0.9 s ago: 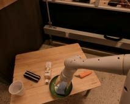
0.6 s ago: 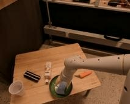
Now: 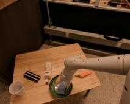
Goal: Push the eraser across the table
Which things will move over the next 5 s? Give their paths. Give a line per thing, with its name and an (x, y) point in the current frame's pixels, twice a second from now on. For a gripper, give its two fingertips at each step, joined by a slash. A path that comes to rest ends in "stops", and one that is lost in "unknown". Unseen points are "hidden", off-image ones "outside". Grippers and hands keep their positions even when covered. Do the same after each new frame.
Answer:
robot's right gripper: (56, 84)/(67, 85) (56, 84)/(67, 85) (56, 84)/(67, 84) (56, 84)/(67, 85) (54, 79)/(65, 79) (45, 70)/(50, 70) (35, 70)/(36, 70) (32, 76)/(33, 75) (29, 78)/(30, 77) (28, 79)/(29, 78) (29, 81)/(29, 80)

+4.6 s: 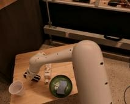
black eraser with white stripes: (32, 76) (32, 76) (33, 75) (33, 74) (34, 72) (34, 70) (34, 69) (34, 67) (34, 65) (35, 63) (34, 62)
robot's right gripper: (28, 79)/(28, 79) (29, 81)/(29, 81) (28, 81)/(29, 80) (30, 79)/(31, 79) (32, 76)/(33, 75) (32, 73)/(33, 73) (32, 71)/(33, 71) (33, 69)/(34, 69) (33, 67)/(34, 67) (35, 65)/(35, 65) (34, 64)/(35, 64)

